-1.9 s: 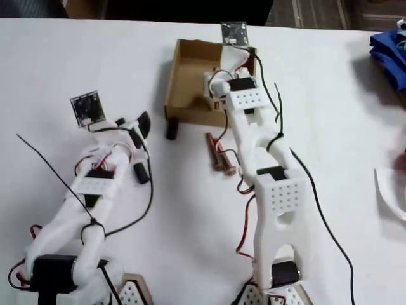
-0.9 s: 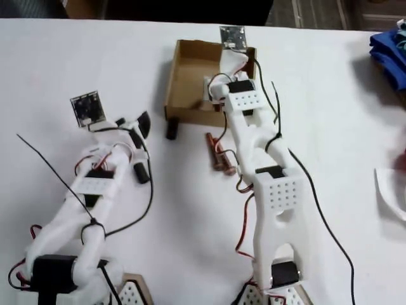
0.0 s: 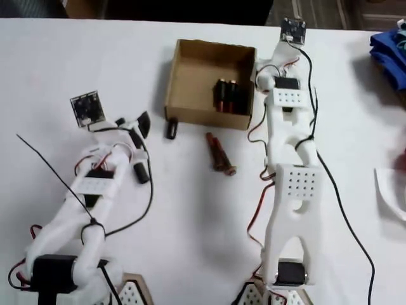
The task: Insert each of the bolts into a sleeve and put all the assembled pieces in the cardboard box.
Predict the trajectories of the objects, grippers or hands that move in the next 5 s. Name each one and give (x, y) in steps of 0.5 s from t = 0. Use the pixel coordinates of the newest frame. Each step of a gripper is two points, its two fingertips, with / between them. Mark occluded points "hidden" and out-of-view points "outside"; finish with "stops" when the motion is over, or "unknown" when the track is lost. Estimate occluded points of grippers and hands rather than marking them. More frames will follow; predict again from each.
left gripper: (122, 119)/(146, 112) (122, 119)/(146, 112) (122, 119)/(146, 112) (121, 119)/(145, 112) (109, 120)/(133, 114) (82, 126)/(107, 120) (55, 132)/(80, 126) (39, 135)/(65, 129) stops
right gripper: (259, 86)/(274, 88) (259, 90)/(273, 93) (258, 90)/(272, 93) (257, 90)/(271, 93) (244, 96)/(258, 98) (212, 111)/(228, 111) (181, 126)/(198, 124) (162, 136)/(180, 133) (161, 132)/(179, 130) (160, 127)/(177, 125) (164, 128)/(178, 128)

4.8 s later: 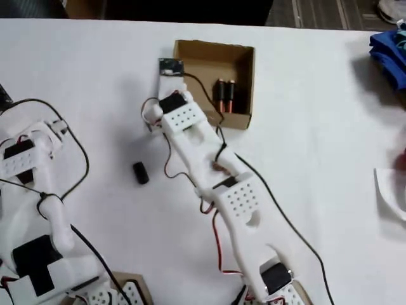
black sleeve: hidden hidden (172, 130) (170, 140) (179, 116) (209, 104) (244, 97) (280, 90) (309, 98) (331, 115) (345, 119)
left gripper: (39, 135)/(65, 129) (39, 135)/(65, 129) (39, 135)/(65, 129) (39, 135)/(65, 129) (68, 129)/(94, 126) (94, 133)/(121, 132) (119, 139)/(146, 141) (143, 145)/(171, 149) (182, 155)/(202, 171) (199, 144)/(207, 167) (208, 142)/(207, 163)
right gripper: (162, 128)/(178, 128) (165, 128)/(178, 128) (167, 129)/(177, 130) (165, 138)/(175, 138) (174, 115)/(184, 115) (204, 104)/(215, 103) (238, 96)/(251, 97) (272, 89)/(287, 90) (301, 97)/(315, 99) (324, 112)/(338, 115) (338, 115)/(351, 120)

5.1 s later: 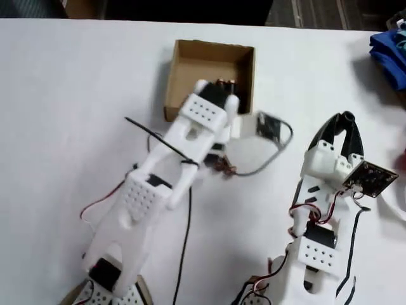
black sleeve: (347, 119) (347, 119) (347, 119) (347, 119) (347, 119) (347, 119) (347, 119) (347, 119) (347, 119) (336, 120) (310, 123)
copper bolt: (214, 152) (214, 152) (214, 152) (214, 152) (214, 152) hidden hidden hidden hidden hidden (212, 118)
left gripper: (210, 142)/(207, 163) (216, 149)/(207, 170) (217, 151)/(209, 170) (218, 151)/(211, 160) (217, 149)/(210, 155) (215, 145)/(208, 150) (213, 141)/(206, 146) (210, 134)/(209, 139) (206, 127)/(211, 131) (203, 115)/(212, 118) (209, 110)/(219, 112)
right gripper: (340, 115)/(353, 120) (340, 115)/(353, 120) (340, 115)/(353, 120) (340, 115)/(353, 120) (340, 115)/(353, 120) (340, 115)/(353, 120) (340, 115)/(353, 120) (340, 115)/(353, 120) (340, 115)/(353, 120) (329, 117)/(342, 121) (303, 120)/(317, 123)

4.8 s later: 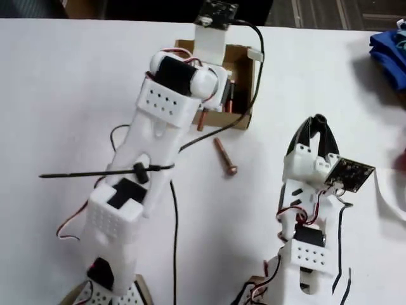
black sleeve: (319, 121) (296, 125) (284, 127) (278, 119) (252, 119) hidden hidden hidden hidden hidden hidden
copper bolt: (206, 111) (223, 130) (204, 130) (226, 87) (232, 78) (244, 80) (257, 83) (257, 91) (254, 101) (253, 108) (255, 114)
left gripper: (202, 104)/(212, 105) (220, 119)/(230, 122) (200, 121)/(211, 123) (221, 82)/(233, 88) (225, 71)/(239, 77) (238, 74)/(251, 80) (252, 77)/(264, 83) (252, 87)/(264, 93) (249, 99)/(260, 105) (247, 102)/(265, 111) (232, 91)/(276, 109)
right gripper: (312, 119)/(325, 122) (289, 123)/(303, 125) (277, 126)/(291, 127) (270, 118)/(285, 119) (246, 118)/(259, 116) stops

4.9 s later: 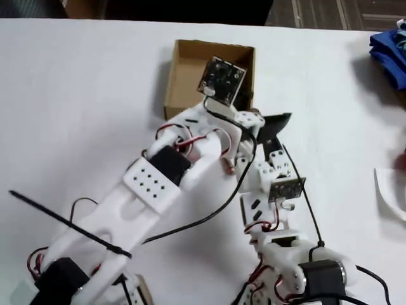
black sleeve: hidden (256, 114) hidden hidden hidden hidden hidden hidden hidden (211, 88) hidden
copper bolt: (254, 115) (258, 109) hidden hidden hidden (210, 83) (208, 90) (209, 94) (210, 95) (211, 95) hidden
left gripper: (247, 93)/(291, 114) (171, 82)/(214, 89) (160, 97)/(200, 102) (149, 113)/(187, 116) (138, 128)/(174, 129) (137, 129)/(173, 129) (138, 129)/(174, 130) (138, 129)/(174, 130) (138, 129)/(174, 130) (122, 127)/(157, 125) (65, 128)/(100, 117)
right gripper: (247, 119)/(261, 117) (250, 113)/(265, 112) (237, 102)/(250, 101) (225, 90)/(236, 89) (212, 79)/(222, 78) (206, 80)/(216, 79) (204, 85)/(214, 85) (203, 88)/(214, 87) (200, 89)/(215, 88) (200, 82)/(217, 81) (182, 96)/(199, 94)

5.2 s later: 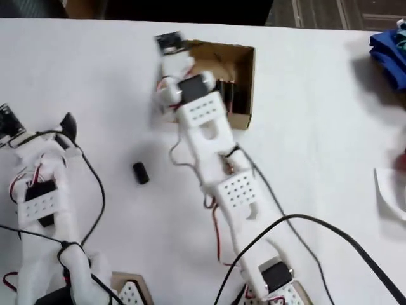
black sleeve: (141, 173) hidden hidden hidden hidden hidden (143, 177) hidden hidden hidden (280, 122)
left gripper: (35, 129)/(69, 112) (17, 139)/(49, 126) (4, 148)/(34, 136) (5, 150)/(37, 137) (5, 150)/(37, 137) (5, 150)/(37, 137) (5, 150)/(37, 137) (38, 143)/(68, 135) (78, 138)/(106, 136) (147, 141)/(174, 150) (188, 144)/(214, 158)
right gripper: (170, 108)/(187, 105) (155, 153)/(171, 153) (140, 186)/(156, 187) (132, 176)/(149, 166) (132, 177)/(146, 168) (135, 177)/(147, 171) (138, 178)/(147, 173) (170, 163)/(180, 158) (204, 148)/(215, 143) (247, 130)/(261, 128) (273, 119)/(288, 119)

